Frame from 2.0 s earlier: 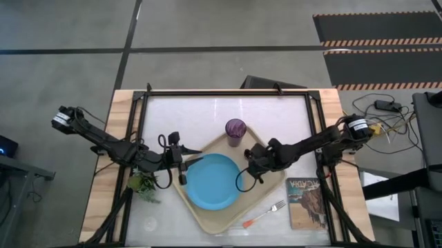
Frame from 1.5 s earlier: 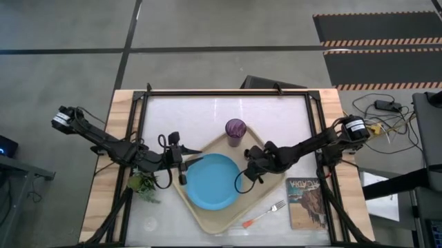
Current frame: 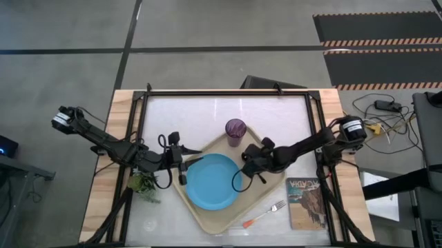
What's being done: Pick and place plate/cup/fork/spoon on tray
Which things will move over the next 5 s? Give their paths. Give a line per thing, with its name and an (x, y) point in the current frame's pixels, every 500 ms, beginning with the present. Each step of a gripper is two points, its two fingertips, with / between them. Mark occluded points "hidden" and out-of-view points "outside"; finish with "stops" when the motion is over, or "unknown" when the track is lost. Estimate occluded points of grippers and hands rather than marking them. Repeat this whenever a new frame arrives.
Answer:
fork with orange handle: (264, 214) (264, 214) (264, 214) hidden hidden (264, 214) (264, 214) (266, 215) (269, 216) (272, 217) (274, 218)
robot's left gripper: (202, 152)/(202, 157) (202, 152)/(202, 156) (201, 152)/(202, 156) (197, 147)/(197, 151) (194, 145)/(195, 149) (191, 142)/(192, 146) stops
robot's right gripper: (247, 154)/(247, 154) (246, 171)/(246, 171) (246, 214)/(246, 214) (262, 234)/(262, 234) (263, 217)/(267, 218) (259, 218)/(267, 220) (262, 217)/(268, 218) (268, 220)/(268, 220) (270, 219)/(272, 219) (266, 222)/(275, 222) (274, 220)/(281, 219)

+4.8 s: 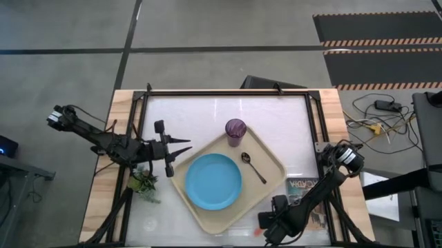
fork with orange handle: (274, 218) (274, 220) (273, 221) hidden hidden (266, 163) (266, 162) (263, 159) stops
robot's right gripper: (275, 224)/(283, 223) (270, 219)/(277, 219) (270, 219)/(271, 219) (272, 218)/(272, 218) (269, 192)/(269, 192) (260, 160)/(260, 160) (261, 160)/(261, 160) (258, 157)/(258, 157) (256, 157)/(256, 157) (255, 157)/(257, 155) (246, 163)/(247, 161)

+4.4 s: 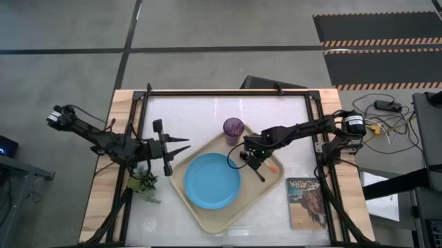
robot's left gripper: (189, 140)/(190, 144) (187, 141)/(188, 146) (178, 162)/(177, 164) (169, 153)/(169, 153) (167, 154)/(167, 154) (167, 132)/(167, 132) stops
robot's right gripper: (255, 156)/(257, 155) (249, 161)/(250, 159) (247, 160)/(247, 160) (266, 148)/(266, 148) (277, 147)/(277, 147) (291, 144)/(291, 144) (293, 153)/(293, 153) (285, 156)/(285, 156) stops

